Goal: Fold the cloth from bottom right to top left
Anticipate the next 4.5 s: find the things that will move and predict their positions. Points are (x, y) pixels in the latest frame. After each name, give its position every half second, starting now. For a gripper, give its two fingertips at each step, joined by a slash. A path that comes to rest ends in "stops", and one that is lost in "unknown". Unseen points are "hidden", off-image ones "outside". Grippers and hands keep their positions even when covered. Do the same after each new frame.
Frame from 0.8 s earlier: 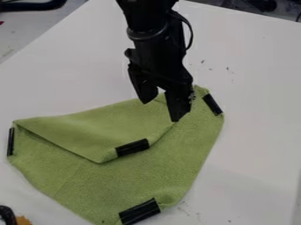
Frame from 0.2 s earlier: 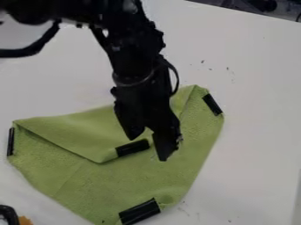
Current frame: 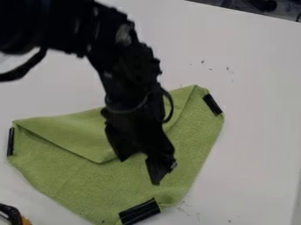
green cloth with black taped corners: (121, 154) (121, 154) (121, 154) (121, 154) (121, 153) (120, 147) (120, 143) stops
black robot gripper: (122, 161)/(156, 184) (124, 187)/(158, 209) (130, 205)/(158, 223) (140, 209)/(154, 219) (145, 206)/(151, 210) (137, 170)/(143, 174) (128, 138)/(133, 142) (121, 133)/(128, 139) (113, 123)/(130, 140) (115, 118)/(135, 136)

